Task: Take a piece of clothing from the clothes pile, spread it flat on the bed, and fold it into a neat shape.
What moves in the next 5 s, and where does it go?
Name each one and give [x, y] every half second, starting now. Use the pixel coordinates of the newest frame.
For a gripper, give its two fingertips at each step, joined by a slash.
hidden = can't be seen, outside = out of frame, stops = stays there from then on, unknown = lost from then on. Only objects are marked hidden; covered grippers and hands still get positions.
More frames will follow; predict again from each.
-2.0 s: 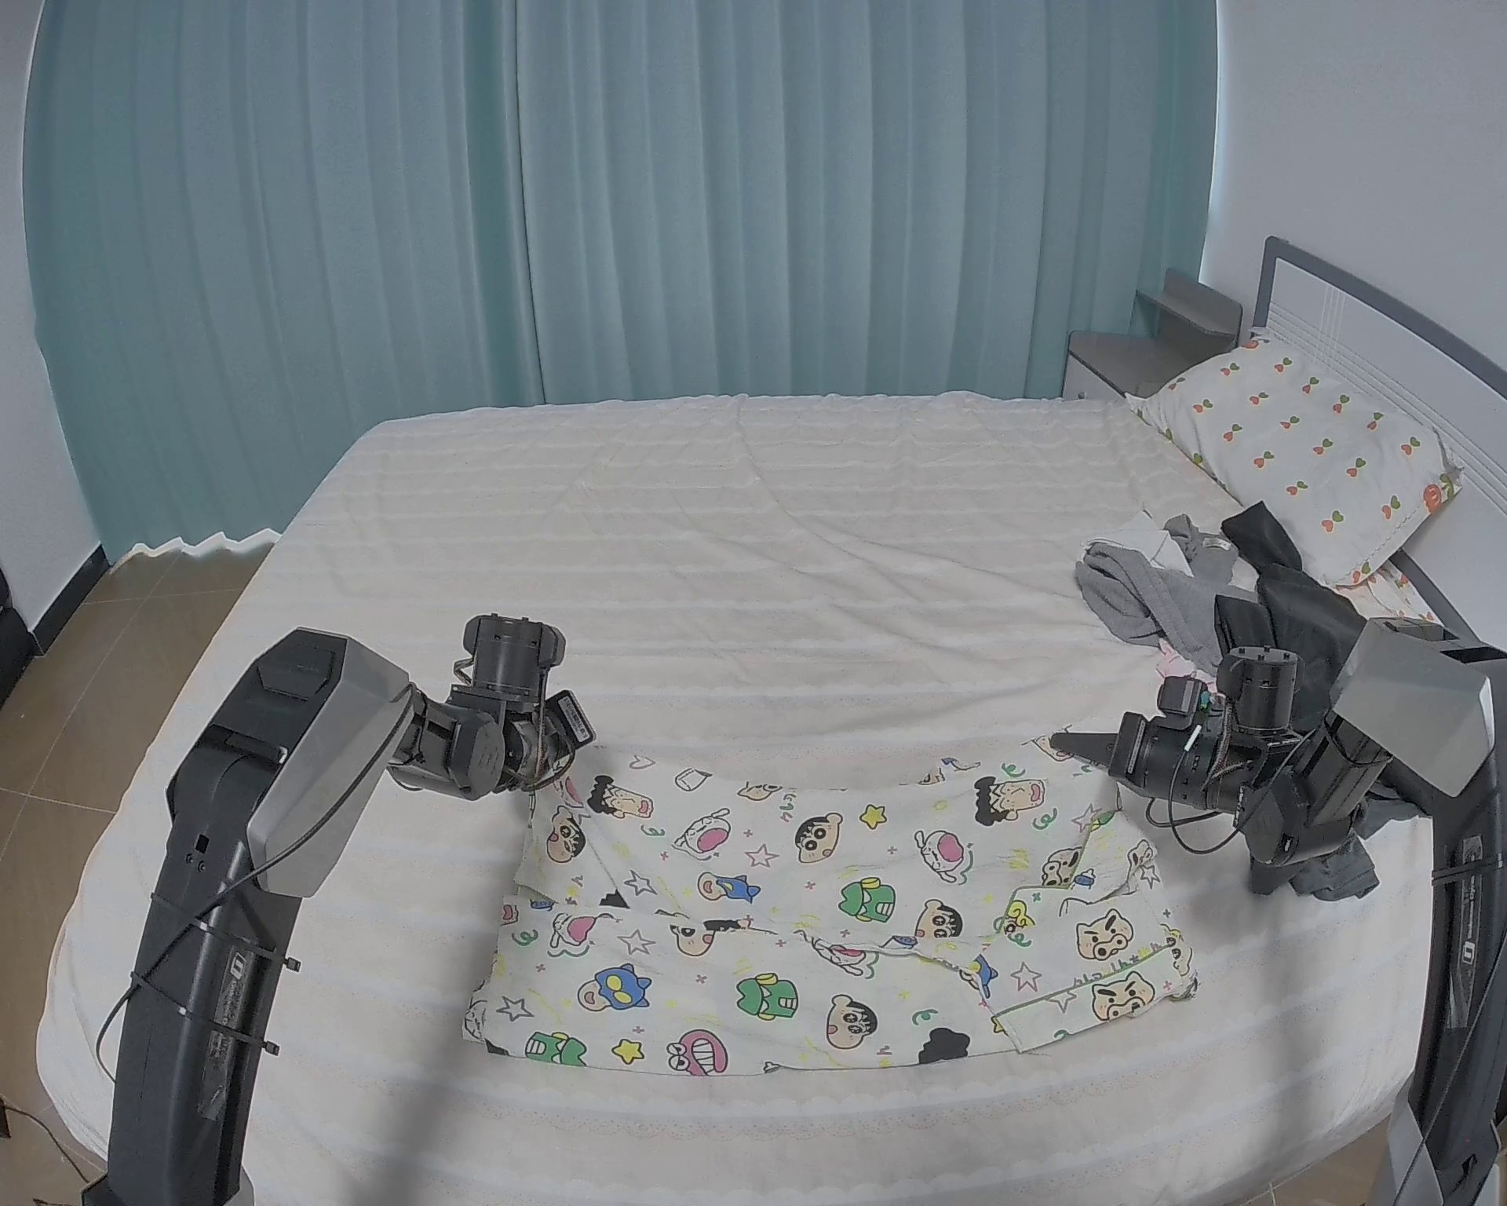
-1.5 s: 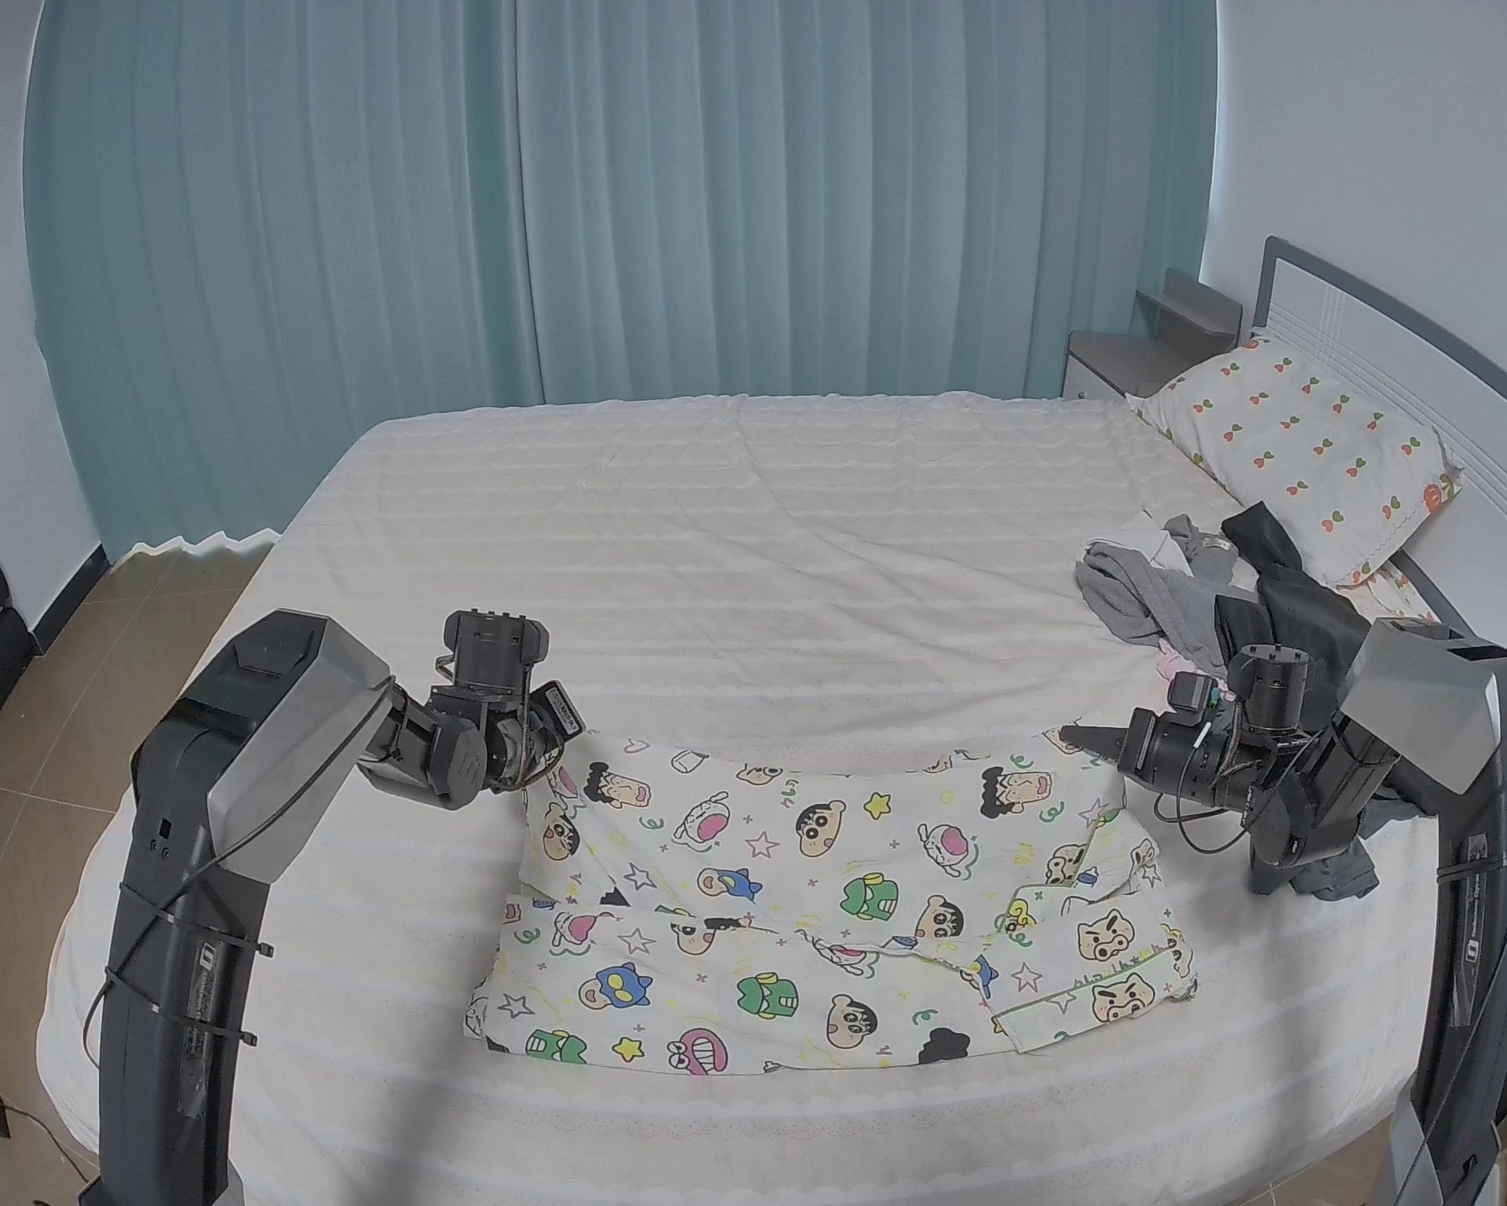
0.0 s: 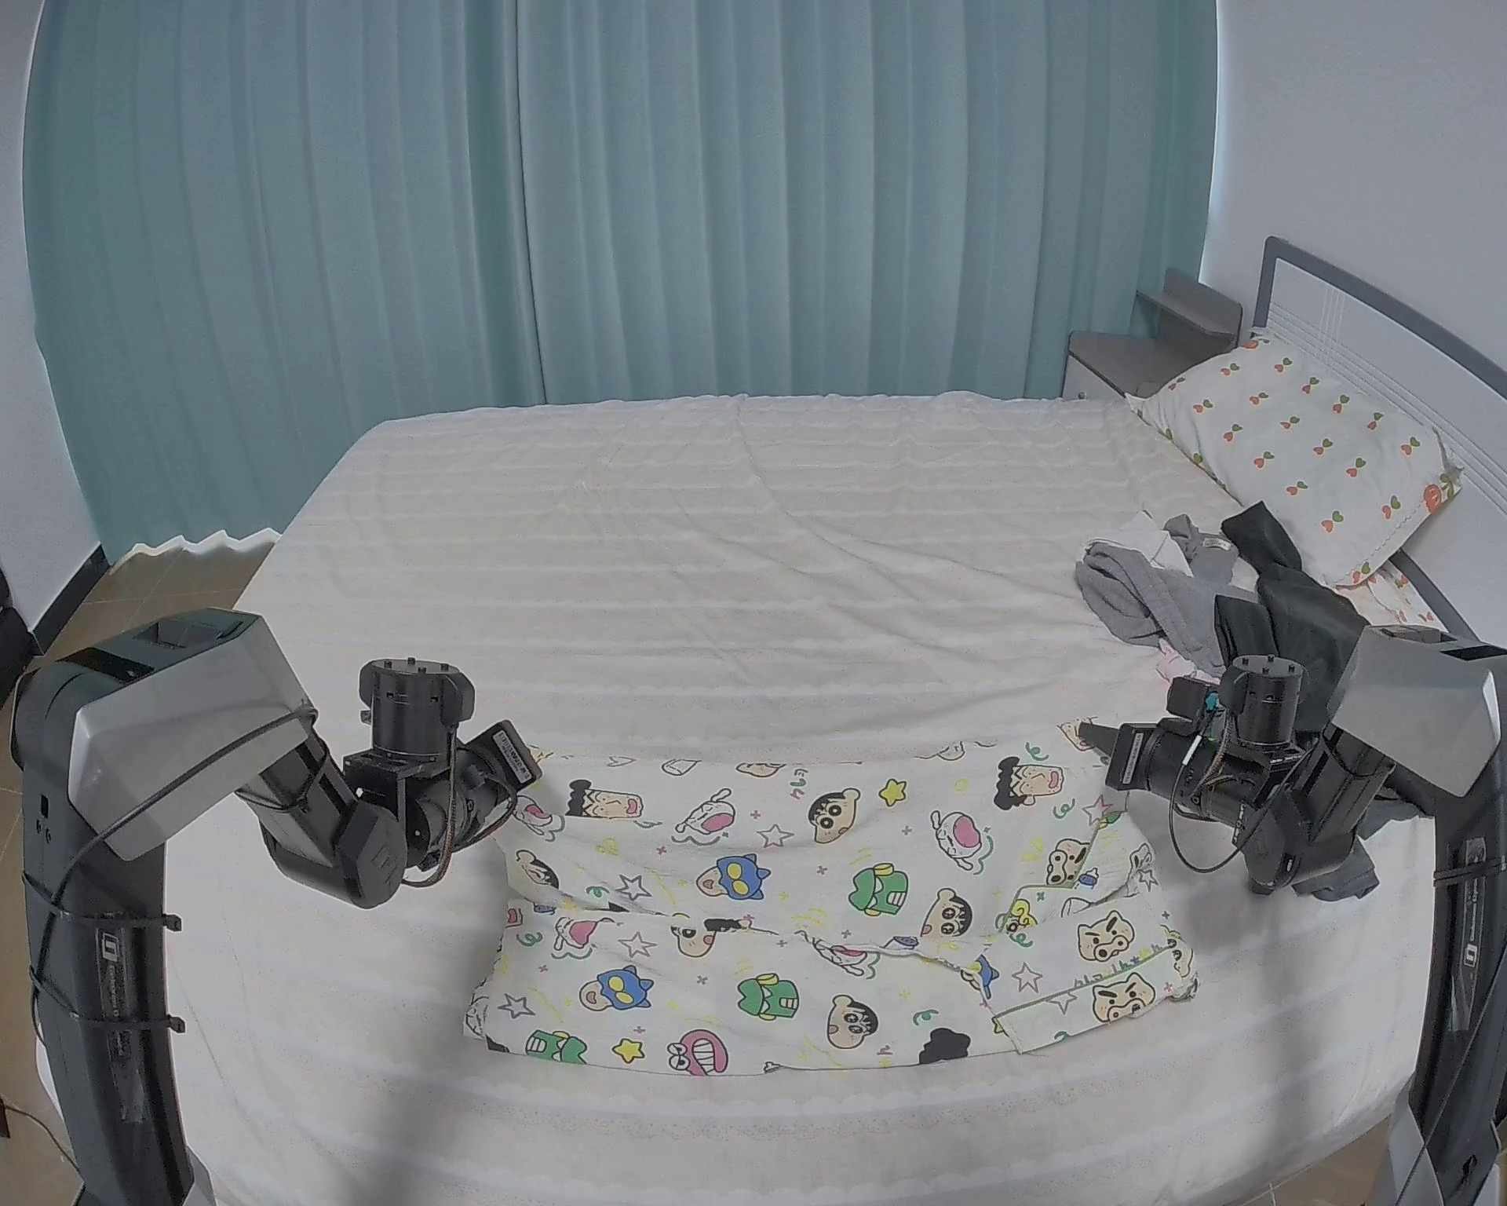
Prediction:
white cartoon-print shirt: [826, 907] [828, 908] [828, 929] [826, 961] stops
robot's left gripper: [504, 763]/[508, 760] [500, 766]/[504, 764] [498, 798]/[502, 795] [499, 859]/[503, 857] [462, 905]/[530, 866] [433, 898]/[484, 821] [431, 884]/[459, 793] [431, 912]/[462, 826] [431, 921]/[463, 835] stops
robot's right gripper: [1085, 728]/[1088, 728] [1092, 728]/[1094, 729] [1103, 784]/[1105, 784] [1095, 883]/[1097, 883] [1091, 908]/[1140, 912] [1151, 868]/[1201, 875] [1082, 826]/[1136, 839] [1089, 852]/[1145, 871] [1078, 869]/[1084, 871] [1106, 832]/[1109, 833] [1104, 892]/[1159, 902]

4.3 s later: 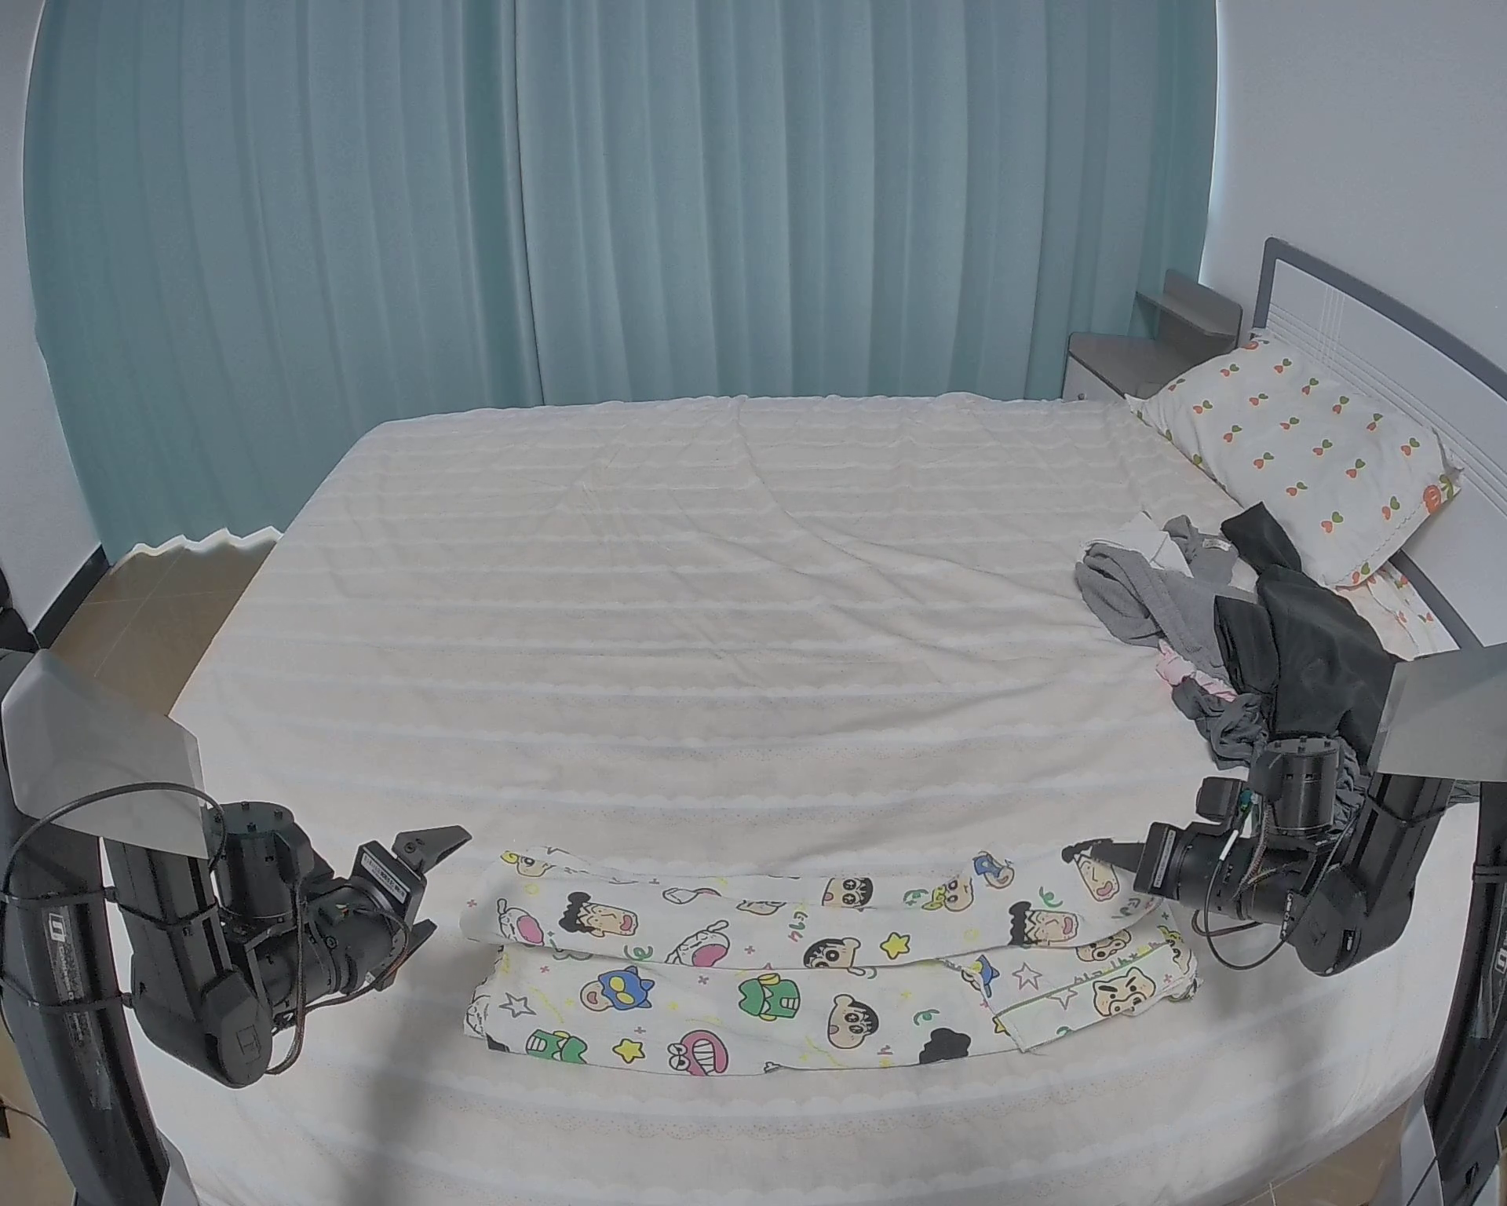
robot's left gripper: [431, 924]/[464, 838] [433, 927]/[467, 842] [434, 929]/[468, 844] [432, 928]/[467, 844] [434, 931]/[469, 847] [437, 925]/[473, 841] [456, 912]/[528, 862] [482, 870]/[562, 842] [481, 893]/[559, 872] [518, 890]/[522, 889] [523, 818]/[528, 817]
robot's right gripper: [1097, 841]/[1100, 841] [1111, 873]/[1128, 876] [1134, 853]/[1192, 865] [1058, 796]/[1122, 816] [1017, 890]/[1084, 913] [1046, 867]/[1107, 899] [1070, 830]/[1125, 868] [1067, 844]/[1122, 880] [1065, 848]/[1120, 883] [1059, 855]/[1115, 890] [1052, 866]/[1108, 900]

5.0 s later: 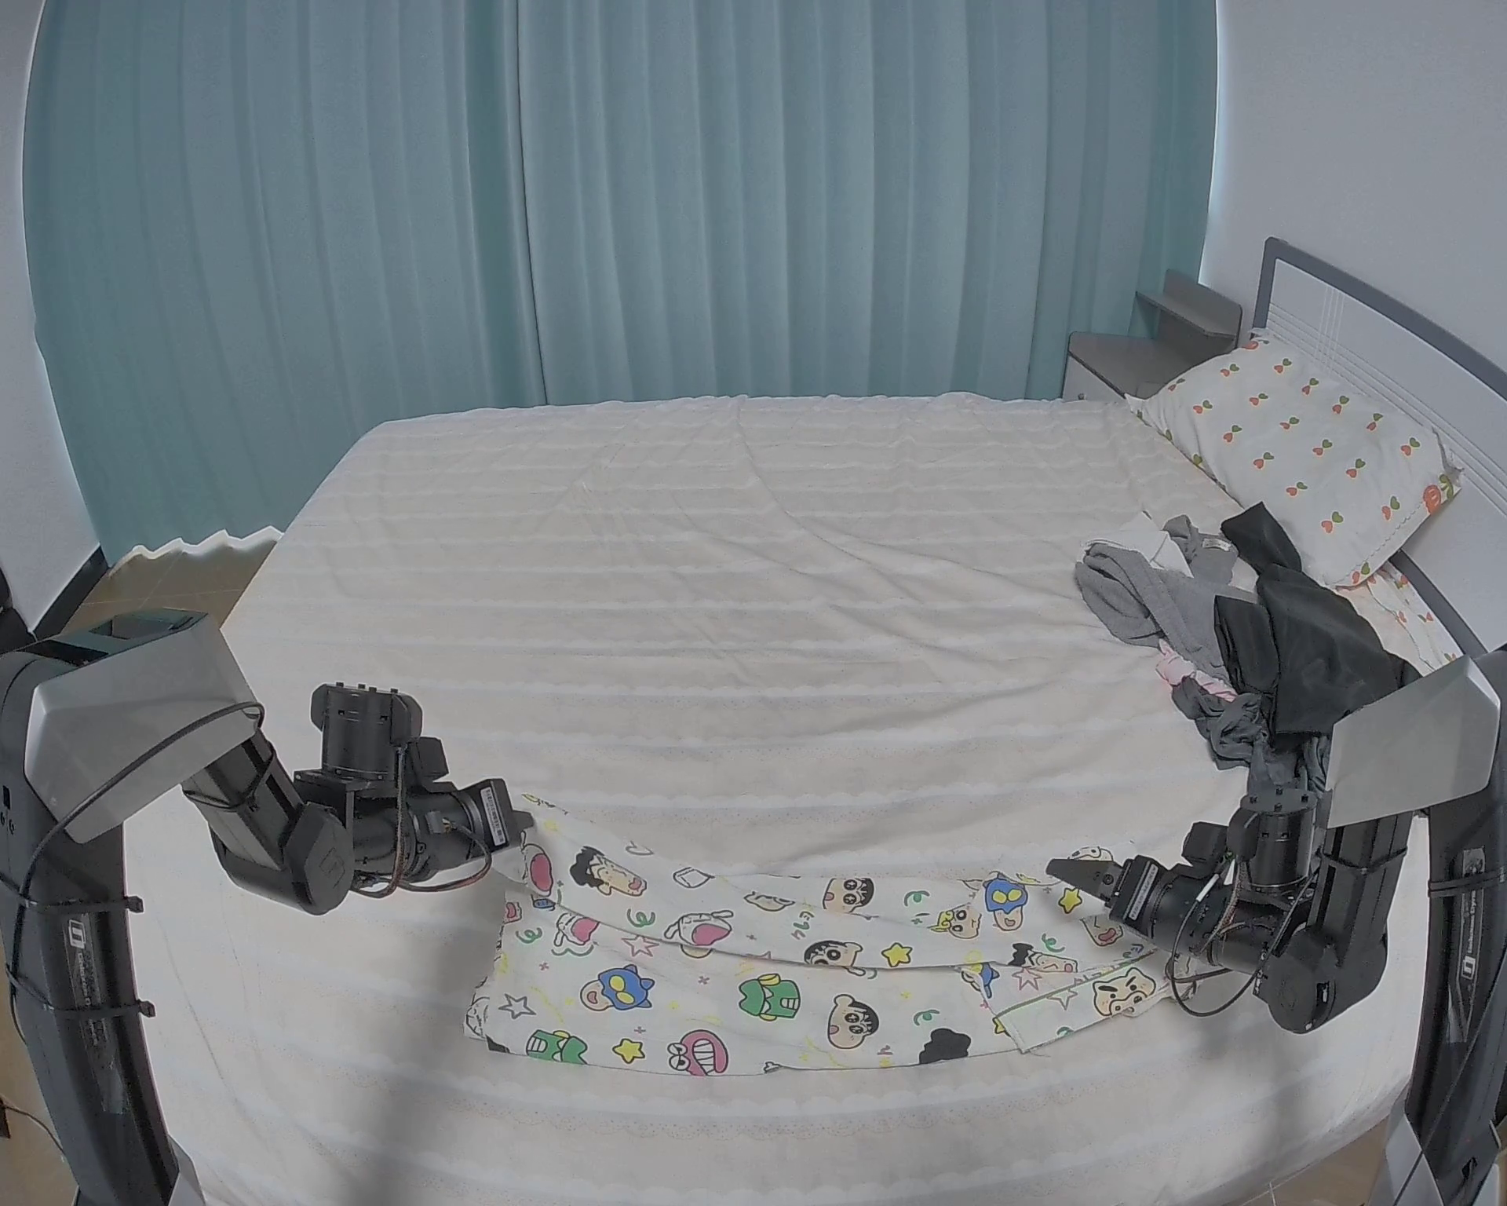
robot's left gripper: [523, 818]/[528, 817] [531, 809]/[536, 807] [508, 870]/[512, 868] [482, 924]/[508, 920] [424, 923]/[513, 901] [483, 873]/[575, 833] [525, 924]/[628, 906] [490, 955]/[595, 948] [444, 927]/[543, 904] [458, 940]/[556, 928] [476, 941]/[576, 936]
robot's right gripper: [1052, 866]/[1108, 900] [1048, 877]/[1105, 910] [1045, 882]/[1102, 914] [1042, 886]/[1100, 917] [1050, 871]/[1108, 903] [1036, 857]/[1095, 887] [1001, 896]/[1063, 921] [999, 914]/[1062, 939] [1009, 910]/[1072, 935] [1066, 825]/[1123, 858] [1170, 785]/[1206, 851]

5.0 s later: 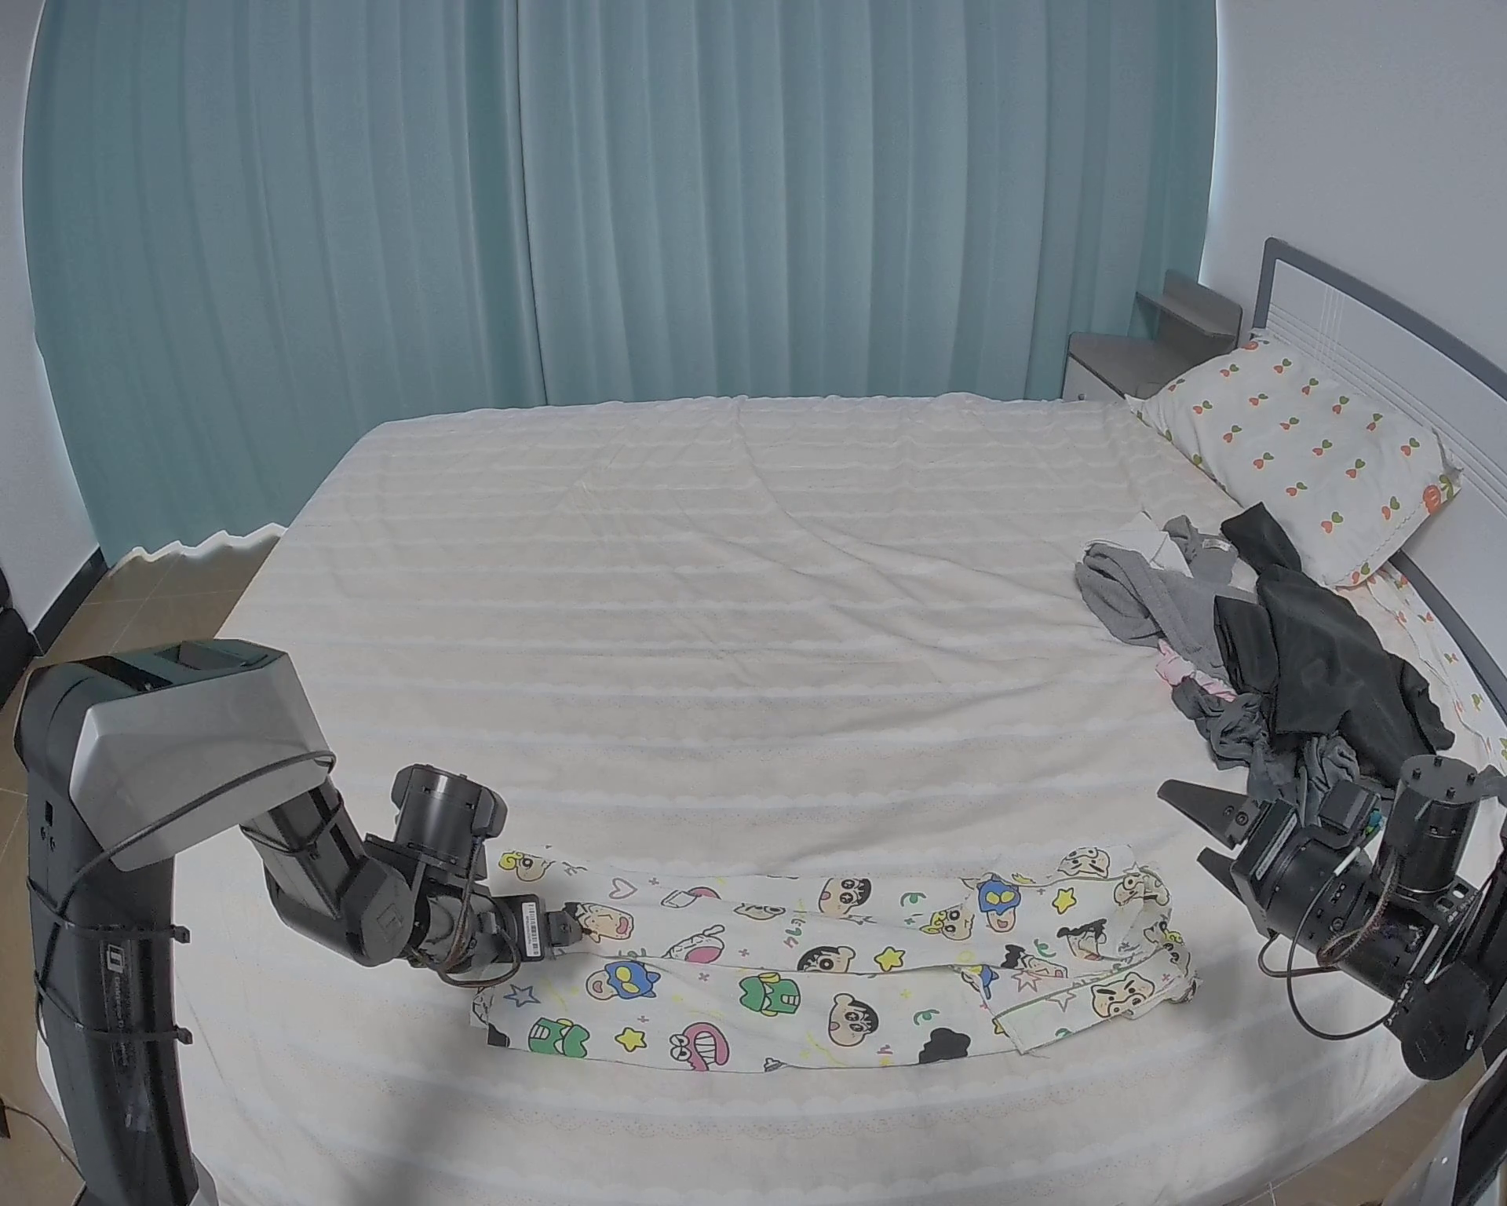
white cartoon-print shirt: [826, 961] [826, 961] [828, 963] [813, 962] [759, 955] [641, 943] [518, 926] [574, 928] [659, 937] [675, 949] [689, 961]
robot's left gripper: [476, 941]/[576, 936] [492, 939]/[592, 942] [536, 958]/[543, 959] [505, 942]/[511, 942] [437, 910]/[442, 909] [310, 867]/[314, 864] [223, 822]/[227, 819] [396, 824]/[402, 822] [649, 854]/[657, 853] [742, 864]/[760, 862] [691, 862]/[824, 833]
robot's right gripper: [1170, 785]/[1206, 851] [1189, 759]/[1220, 827] stops

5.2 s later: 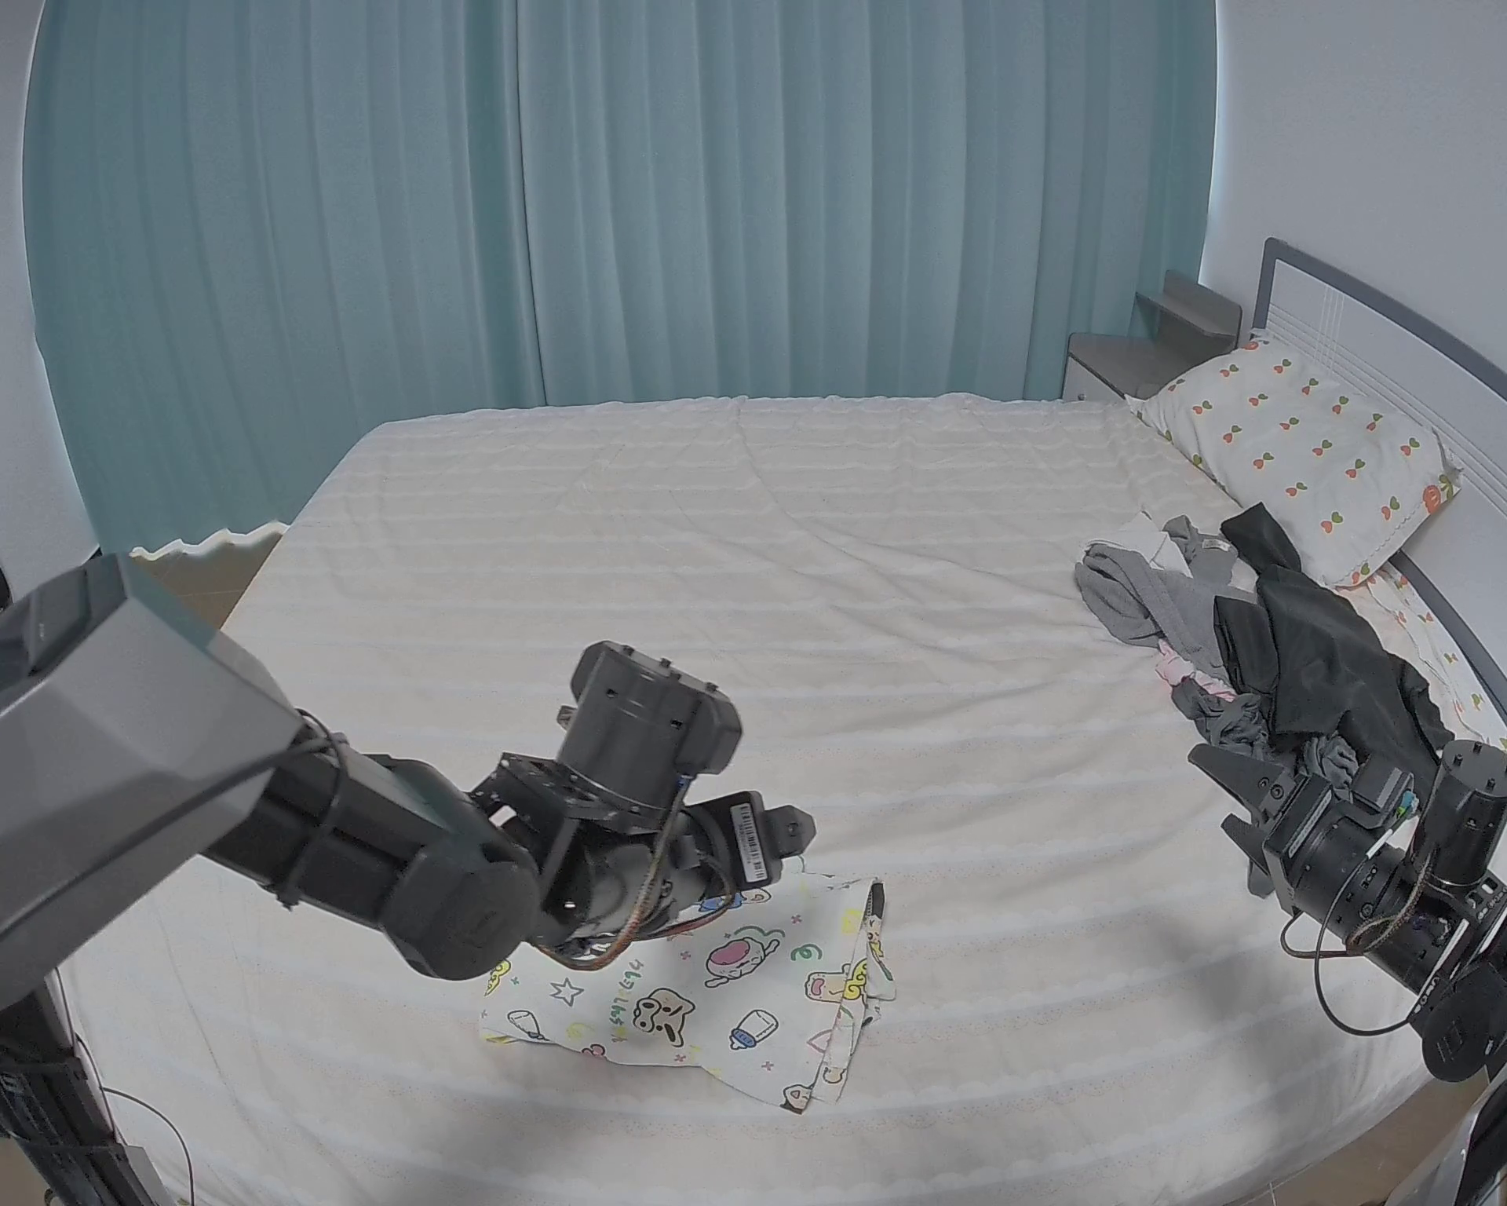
white cartoon-print shirt: [692, 966] [700, 966] [713, 966] [789, 963] [787, 940] [784, 897] [784, 919] [784, 927] [791, 921] [798, 914] [789, 923]
robot's left gripper: [655, 867]/[785, 833] [593, 888]/[698, 824] [551, 897]/[634, 815] [558, 922]/[635, 839] [573, 952]/[651, 875] [574, 936]/[649, 858] [573, 932]/[646, 855] [570, 937]/[643, 861] [567, 938]/[640, 862] [567, 940]/[641, 865] [573, 950]/[644, 873]
robot's right gripper: [1198, 753]/[1227, 822] [1194, 758]/[1224, 826] [1156, 793]/[1193, 858] [1039, 854]/[1095, 902] [969, 877]/[1031, 917] [932, 825]/[994, 867] [916, 807]/[981, 848] [894, 819]/[952, 852] [935, 800]/[938, 802] [950, 764]/[962, 772] [956, 821]/[1026, 862]

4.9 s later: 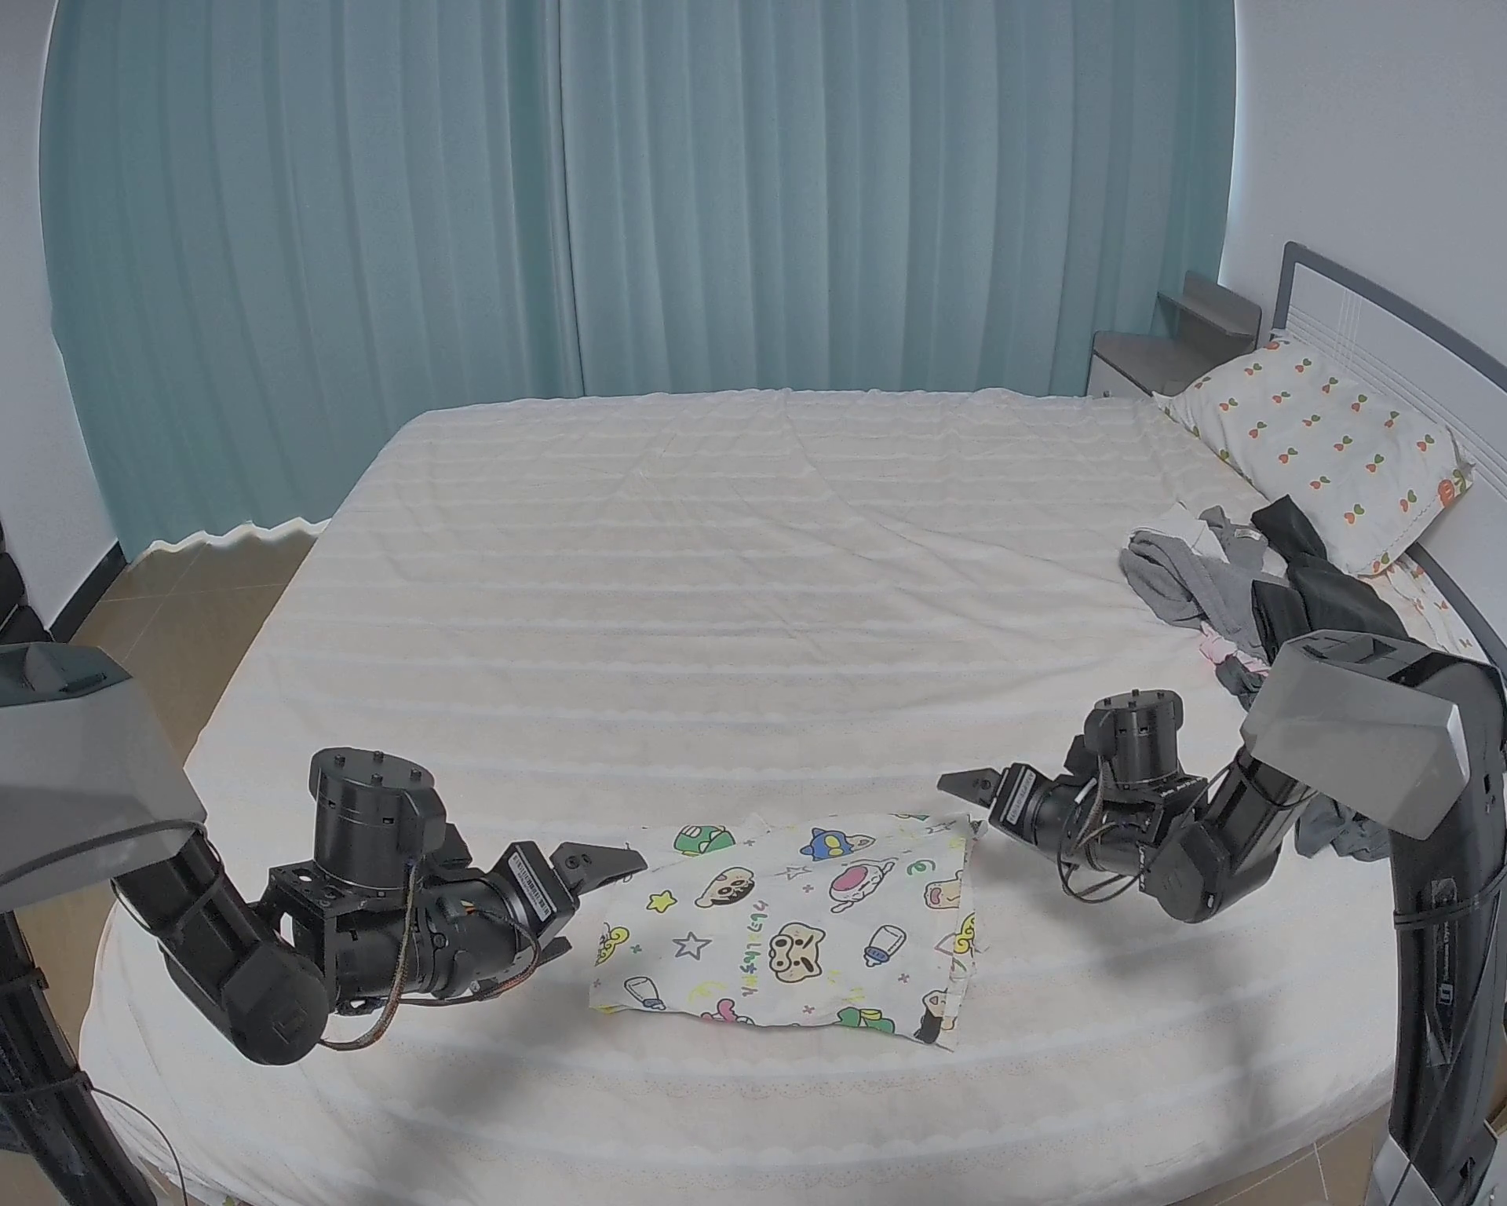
robot's left gripper: [567, 944]/[639, 867] [580, 969]/[647, 890] [578, 970]/[645, 891] [578, 969]/[645, 891] [579, 969]/[645, 890] [580, 955]/[644, 877] [579, 959]/[644, 880] [580, 959]/[645, 881] [578, 955]/[643, 878] [562, 920]/[645, 882] [593, 888]/[679, 864]
robot's right gripper: [949, 793]/[1017, 834] [893, 953]/[980, 971] [881, 1012]/[972, 1014] [872, 999]/[961, 995] [856, 1004]/[943, 996] [884, 1002]/[903, 1000] [918, 1006]/[922, 1006] [953, 1007]/[956, 1007] [945, 1007]/[984, 1002] [933, 957]/[1018, 951] [904, 904]/[987, 904]

